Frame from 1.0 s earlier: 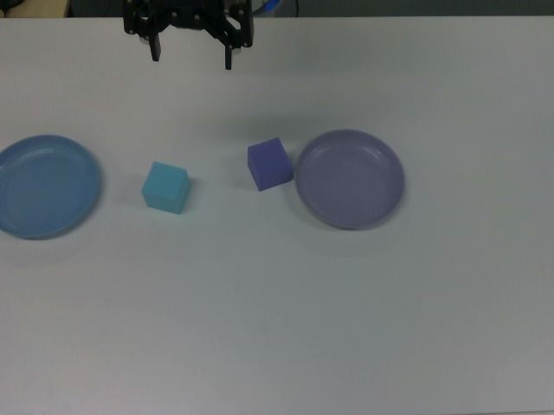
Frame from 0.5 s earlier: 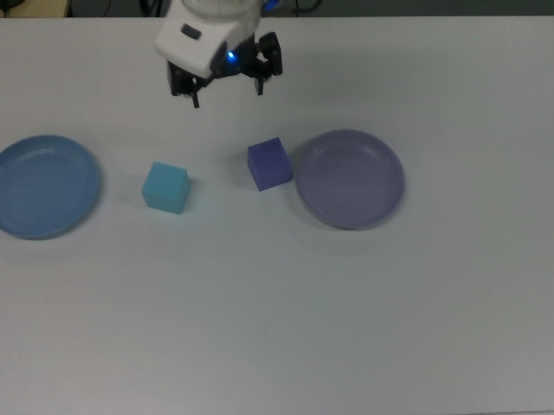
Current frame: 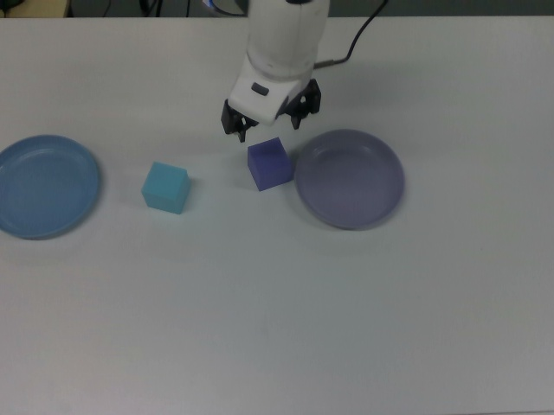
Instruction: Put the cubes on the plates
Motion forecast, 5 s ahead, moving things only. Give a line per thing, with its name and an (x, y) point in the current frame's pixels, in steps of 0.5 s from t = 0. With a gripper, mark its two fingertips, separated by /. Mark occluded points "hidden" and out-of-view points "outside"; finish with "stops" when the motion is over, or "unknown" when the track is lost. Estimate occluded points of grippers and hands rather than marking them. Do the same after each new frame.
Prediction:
purple cube: (270, 164) (270, 164) (266, 168) (295, 165) (329, 172) (337, 181) stops
light blue cube: (166, 188) (166, 188) (166, 188) (166, 188) (166, 188) (166, 188) (166, 188) (166, 188) (163, 190) (95, 167) (42, 161)
gripper: (244, 138)/(293, 127) (240, 159)/(287, 151) (243, 168)/(281, 163) (256, 155)/(288, 151) (324, 169)/(354, 164) (309, 154)/(358, 149) (189, 146)/(242, 156) (148, 175)/(196, 191) (154, 187)/(190, 200) (82, 167)/(116, 172) (20, 158)/(54, 162)

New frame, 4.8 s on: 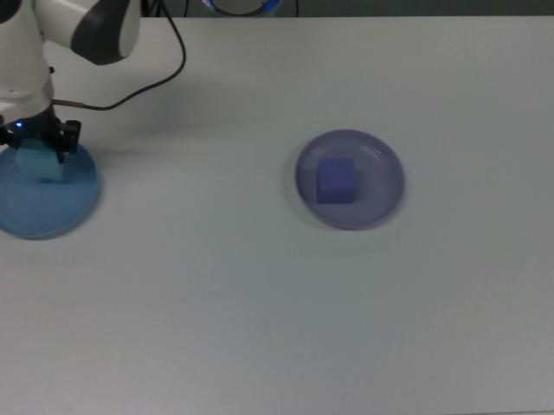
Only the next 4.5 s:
light blue cube: (41, 157) (44, 169) stops
gripper: (28, 155)/(63, 159) (21, 169)/(71, 172) (29, 129)/(89, 129) (158, 92)/(219, 103) (179, 73)/(241, 85) (158, 59)/(222, 70) (175, 64)/(238, 72) (178, 59)/(240, 62) stops

